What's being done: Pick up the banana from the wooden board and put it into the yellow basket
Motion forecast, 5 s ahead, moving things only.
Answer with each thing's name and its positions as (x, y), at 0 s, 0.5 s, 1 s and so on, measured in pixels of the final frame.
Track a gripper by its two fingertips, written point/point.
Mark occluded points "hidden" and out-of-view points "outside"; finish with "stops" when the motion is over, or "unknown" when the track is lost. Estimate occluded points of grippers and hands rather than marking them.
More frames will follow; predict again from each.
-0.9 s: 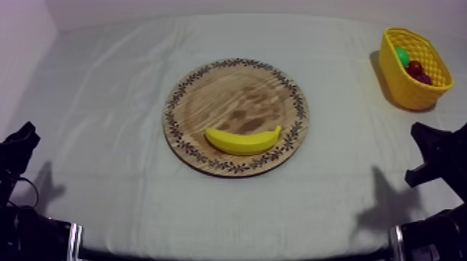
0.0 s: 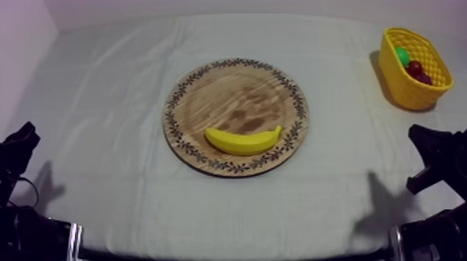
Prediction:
robot's right gripper: (418, 136)/(418, 136) (440, 103)/(441, 103) (438, 38)/(438, 38) (385, 32)/(385, 32) (315, 69)/(315, 69) (291, 105)/(293, 94) (279, 141)/(284, 89) (259, 152)/(264, 106) (252, 156)/(258, 116) (253, 158)/(256, 128) (255, 154)/(256, 135)

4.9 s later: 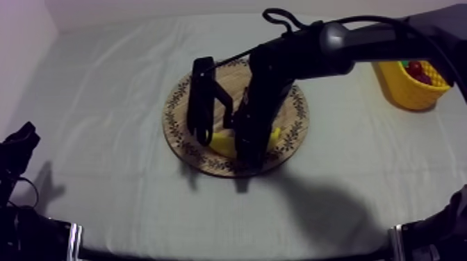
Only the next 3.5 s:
yellow banana: (242, 146) (272, 98) (350, 36) (413, 34) hidden hidden hidden hidden
robot's right gripper: (253, 154)/(255, 135) (278, 119)/(283, 101) (351, 38)/(365, 30) (416, 37)/(431, 38) (415, 51)/(431, 53) (411, 45)/(434, 47) (442, 43)/(450, 44) (459, 76)/(461, 76)

